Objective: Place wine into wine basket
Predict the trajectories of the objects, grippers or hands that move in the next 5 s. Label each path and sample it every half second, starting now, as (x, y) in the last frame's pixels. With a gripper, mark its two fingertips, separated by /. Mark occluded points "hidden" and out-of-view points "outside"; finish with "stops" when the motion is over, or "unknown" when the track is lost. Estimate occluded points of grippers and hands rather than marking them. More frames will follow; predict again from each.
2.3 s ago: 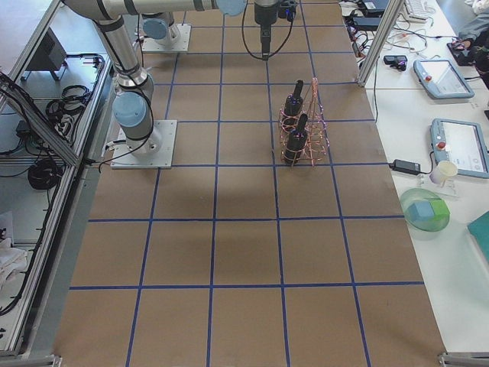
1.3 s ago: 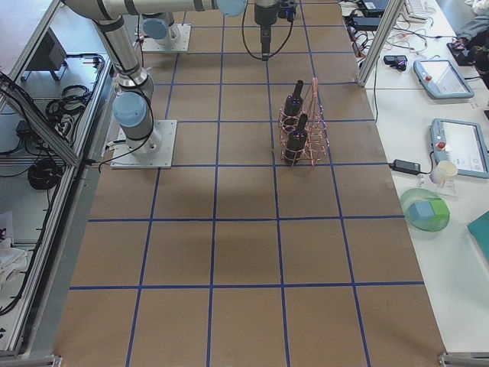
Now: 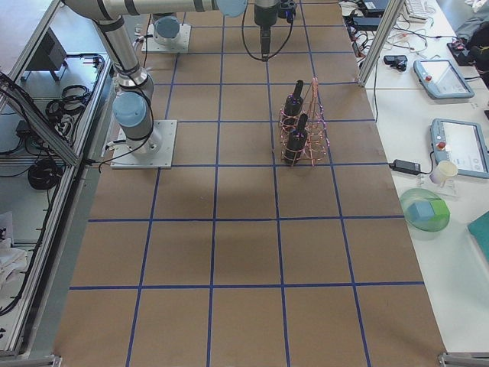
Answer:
dark wine bottle: hidden hidden hidden hidden hidden hidden hidden hidden hidden (284, 14) (279, 23)
robot's left gripper: outside outside outside outside outside outside outside outside outside outside outside/(282, 2)

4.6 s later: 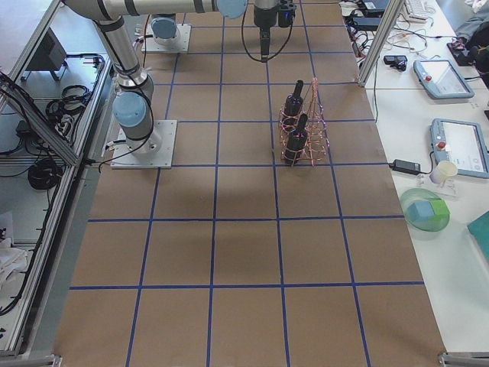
dark wine bottle: (284, 14) (277, 27) (269, 40) (260, 47) (255, 48) (253, 49) stops
robot's left gripper: outside (278, 5)/(280, 7) (268, 24)/(270, 27) (261, 28)/(263, 31) (257, 29)/(258, 33) (255, 31)/(256, 35) (254, 32)/(255, 36) (250, 21)/(252, 31) outside/(268, 4) outside outside
robot's right gripper: (264, 48)/(265, 62) (264, 48)/(264, 62) (264, 48)/(265, 62) (264, 48)/(265, 62) (264, 48)/(264, 62) (264, 49)/(265, 62) (264, 49)/(264, 63) (264, 49)/(264, 63) (264, 49)/(265, 63) (266, 43)/(266, 58) (268, 28)/(266, 42)

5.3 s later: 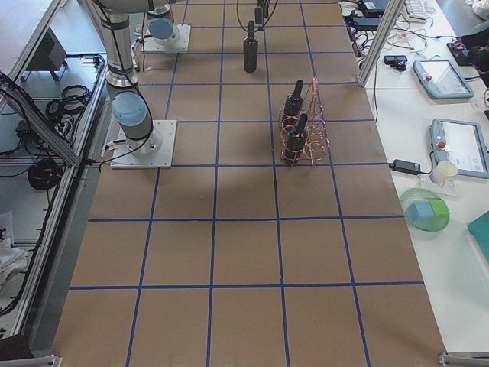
robot's right gripper: (266, 21)/(261, 33) (264, 19)/(258, 30) (258, 24)/(253, 34) (255, 28)/(251, 38) (254, 31)/(252, 35) (256, 30)/(256, 31) (263, 32)/(263, 32) (262, 31)/(261, 32) (262, 21)/(257, 29) (259, 23)/(254, 32) (256, 27)/(253, 35)

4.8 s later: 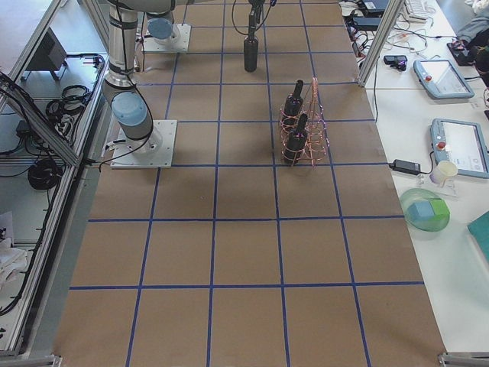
dark wine bottle: (251, 50) (251, 50) (251, 50) (250, 49) (250, 49) (250, 49) (250, 49) (251, 50) (252, 53) (254, 56) (259, 72)
robot's right gripper: (257, 25)/(253, 33) (255, 29)/(252, 35) (255, 30)/(253, 34) (254, 31)/(253, 33) (254, 31)/(253, 34) (254, 27)/(250, 37) (253, 29)/(250, 36) (252, 31)/(250, 35) (254, 29)/(253, 33) (257, 34)/(256, 39) (255, 54)/(255, 59)

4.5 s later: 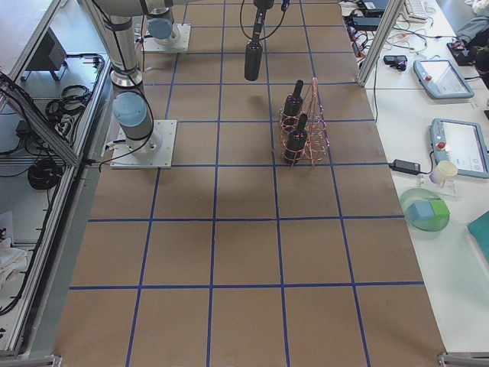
dark wine bottle: (254, 56) (259, 72) (265, 88) (274, 98) (290, 101) (297, 103) (297, 105) (297, 106) (295, 110) (294, 113) (292, 116)
robot's right gripper: (257, 34)/(256, 39) (255, 54)/(255, 59) (262, 70)/(263, 76) (281, 70)/(283, 75) (295, 71)/(298, 76) (303, 78)/(305, 84) (302, 82)/(304, 88) (299, 82)/(302, 88) (298, 86)/(300, 92) (296, 92)/(298, 98) (295, 96)/(297, 102)

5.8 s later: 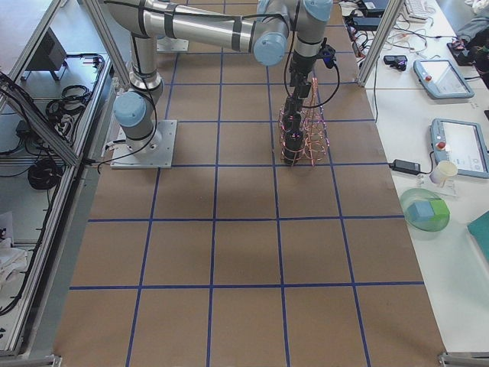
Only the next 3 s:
robot's right gripper: (293, 87)/(298, 101) (282, 67)/(287, 83) (266, 47)/(269, 63) (262, 42)/(263, 57) (262, 39)/(262, 54) (268, 35)/(268, 50) (268, 36)/(269, 51)

